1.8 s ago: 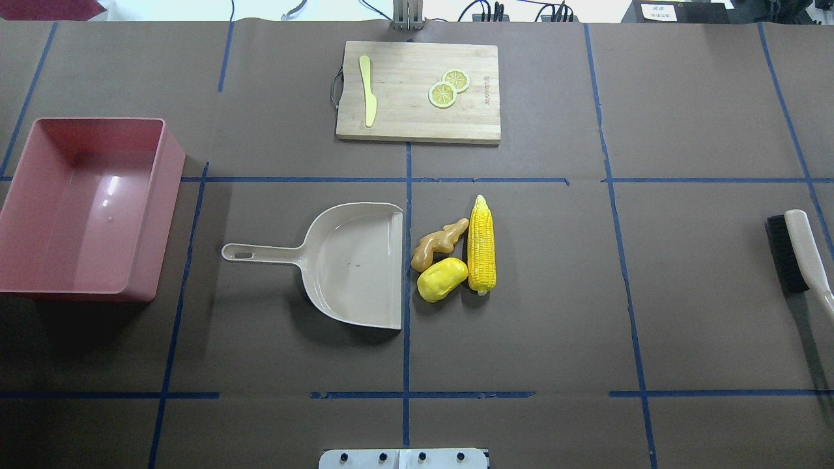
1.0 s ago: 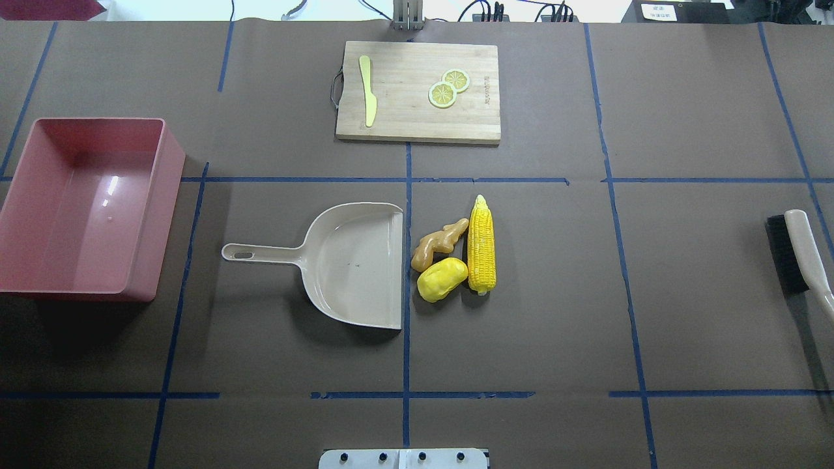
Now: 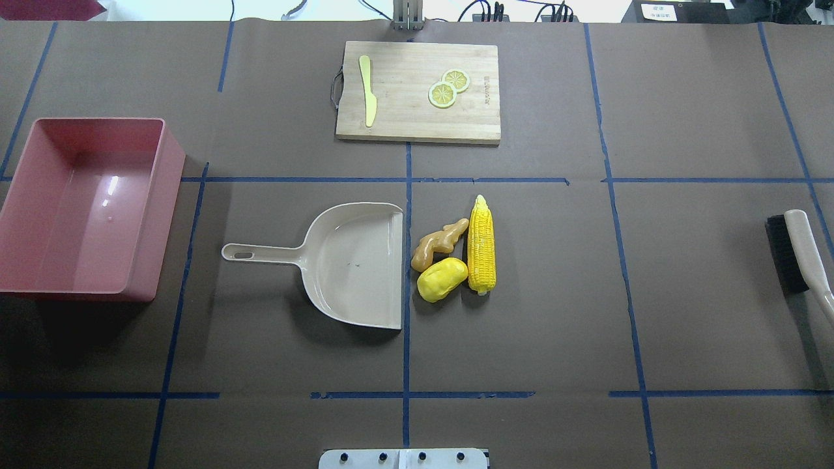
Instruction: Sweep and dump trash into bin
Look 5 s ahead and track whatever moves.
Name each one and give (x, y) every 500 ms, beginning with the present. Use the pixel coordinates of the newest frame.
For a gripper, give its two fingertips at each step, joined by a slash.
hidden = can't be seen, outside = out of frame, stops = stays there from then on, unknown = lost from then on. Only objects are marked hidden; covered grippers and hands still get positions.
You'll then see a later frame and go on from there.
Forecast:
white brush with black bristles: (803, 267) (803, 267) (803, 267) (803, 267) (803, 267) (801, 264) (793, 256) (769, 237) (746, 226) (725, 221) (720, 220)
robot's left gripper: outside outside outside outside outside outside outside outside (26, 109)/(44, 147) (161, 119)/(168, 162) (238, 175)/(236, 222)
robot's right gripper: outside outside outside (826, 290)/outside (815, 307)/outside (827, 308)/outside (814, 298)/(827, 296) (779, 269)/(793, 267) (735, 255)/(749, 254) (730, 254)/(744, 253) (728, 255)/(742, 253)

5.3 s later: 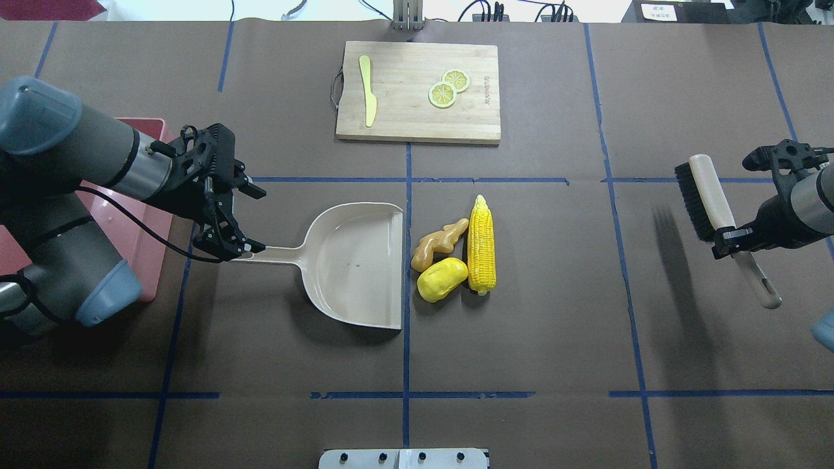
beige dustpan: (336, 264) (336, 264) (336, 264) (336, 264) (336, 264) (335, 262) (327, 243) (319, 223) (318, 221) (325, 236) (331, 251)
white brush with black bristles: (719, 220) (719, 221) (719, 221) (719, 221) (719, 221) (719, 221) (719, 221) (719, 221) (713, 224) (700, 229) (688, 233)
robot's left gripper: (264, 197)/(261, 245) (280, 224)/(275, 273) (284, 238)/(278, 286) (288, 249)/(283, 296) (290, 255)/(285, 300) (294, 260)/(290, 297) (297, 261)/(296, 277) (284, 231)/(284, 247) (274, 221)/(274, 237) (285, 243)/(284, 259) (293, 249)/(291, 265)
robot's right gripper: (728, 255)/(742, 253) (727, 255)/(742, 254) (728, 255)/(742, 254) (728, 255)/(742, 254) (728, 256)/(742, 254) (728, 256)/(742, 254) (728, 255)/(742, 254) (728, 255)/(742, 254) (727, 256)/(742, 254) (725, 257)/(739, 255) (690, 267)/(704, 266)

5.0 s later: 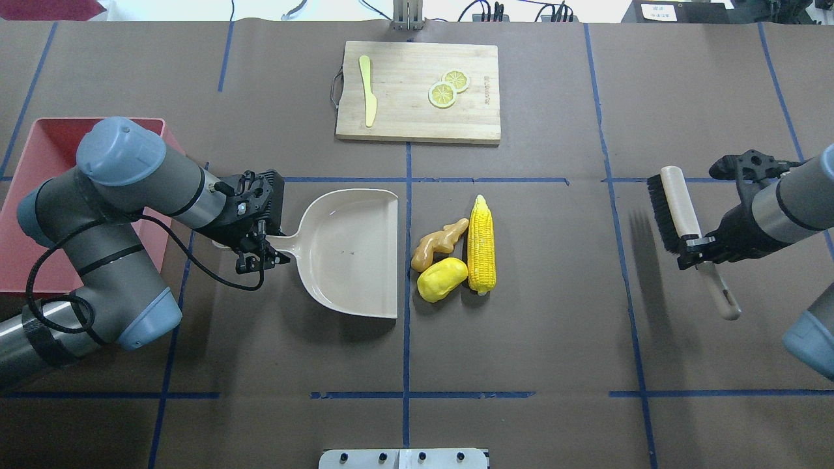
white brush with black bristles: (688, 233) (615, 266) (562, 299) (546, 305) (517, 303) (496, 301) (476, 299) (456, 297) (439, 299) (417, 302) (404, 304)
yellow corn cob: (482, 246) (482, 246) (482, 246) (482, 246) (482, 246) (465, 245) (445, 244) (425, 243) (412, 240) (395, 237) (381, 233)
tan ginger root: (439, 244) (439, 244) (439, 244) (439, 244) (439, 244) (428, 237) (415, 229) (402, 221) (393, 218) (373, 219) (359, 221)
lumpy yellow potato: (442, 279) (442, 279) (442, 279) (442, 279) (442, 279) (426, 280) (408, 282) (390, 284) (377, 285) (363, 289) (347, 289)
robot's right gripper: (690, 266)/(705, 266) (612, 297)/(627, 299) (559, 330)/(573, 332) (535, 338)/(549, 339) (513, 336)/(526, 337) (491, 332)/(505, 333) (473, 331)/(487, 332) (452, 331)/(466, 331) (430, 331)/(444, 331) (407, 334)/(421, 333) (399, 336)/(413, 335)

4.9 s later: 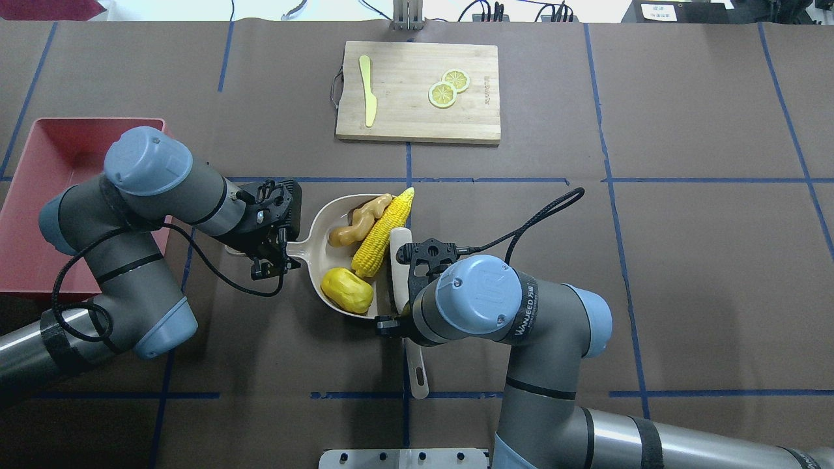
beige dustpan: (341, 257) (341, 257) (341, 256) (341, 255) (341, 254) (337, 247) (313, 228) (253, 185) (184, 146) (89, 120) (34, 98)
white brush with black bristles: (404, 304) (403, 306) (408, 305) (425, 298) (442, 291) (459, 273) (471, 258) stops
yellow corn cob: (382, 233) (380, 232) (380, 232) (380, 231) (381, 231) (379, 222) (355, 203) (297, 160) (229, 119) (138, 92) (72, 70)
tan ginger root: (360, 221) (358, 221) (357, 221) (358, 220) (358, 218) (352, 212) (325, 197) (265, 160) (195, 123) (104, 97) (40, 75)
lumpy yellow potato: (347, 289) (347, 290) (347, 290) (347, 290) (347, 289) (343, 283) (320, 267) (261, 227) (193, 188) (100, 161) (41, 142)
robot's left gripper: (304, 254)/(302, 270) (303, 254)/(302, 270) (303, 254)/(302, 270) (302, 255)/(301, 271) (301, 254)/(300, 270) (303, 248)/(302, 264) (276, 235)/(276, 252) (214, 197)/(213, 213) (147, 163)/(146, 179) (56, 140)/(53, 156) outside
robot's right gripper: (400, 335)/(414, 334) (396, 339)/(410, 337) (405, 341)/(420, 340) (419, 343)/(434, 342) (440, 334)/(455, 333) (460, 299)/(475, 298) (471, 288)/(486, 287) stops

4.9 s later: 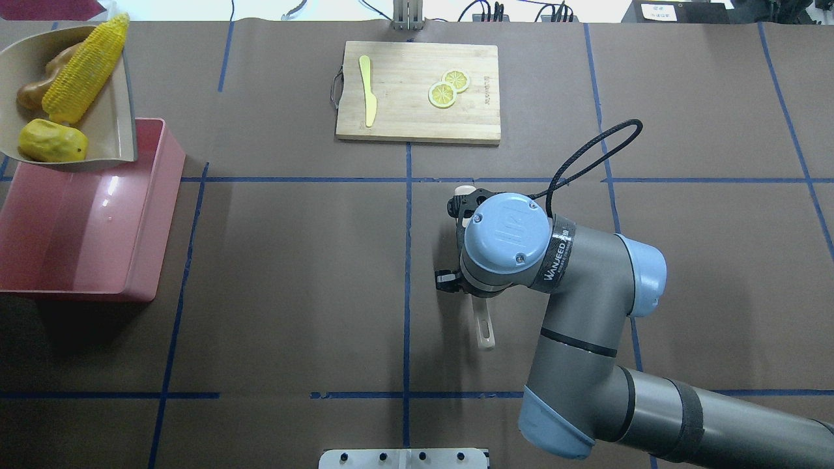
beige dustpan: (44, 99) (7, 97) (1, 117) (0, 138) (0, 147) (2, 139) (0, 132) (0, 136) (0, 134) (0, 129) (3, 101)
yellow corn cob: (86, 70) (37, 69) (70, 138) (107, 206) (124, 237) (130, 242) stops
tan ginger root: (52, 78) (10, 66) (10, 89) (15, 114) (20, 124) (22, 117) (17, 115) (50, 157) (115, 186) stops
lumpy yellow potato: (52, 142) (12, 143) (6, 163) (5, 182) (3, 189) (6, 182) (11, 178) (32, 195) (112, 216) stops
robot's left gripper: (5, 123)/(2, 139) outside outside outside outside outside outside outside outside outside outside

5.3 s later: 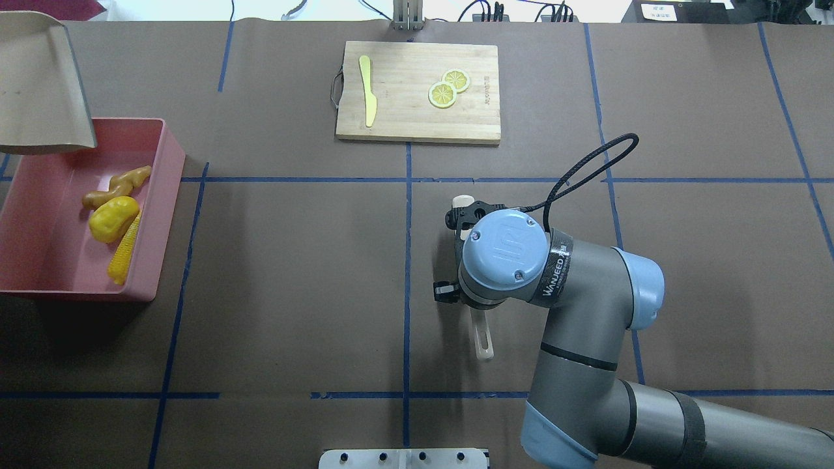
beige dustpan: (5, 83) (55, 93) (147, 138) (221, 206) (274, 245) (305, 261) (331, 274) stops
robot's left gripper: outside outside (86, 142)/(84, 159) (175, 202)/(171, 219) (233, 236)/(229, 252) (275, 264)/(272, 280) (293, 269)/(290, 285) (298, 267)/(295, 287) (298, 245)/(291, 292) (276, 202)/(276, 250) (195, 135)/(209, 178)

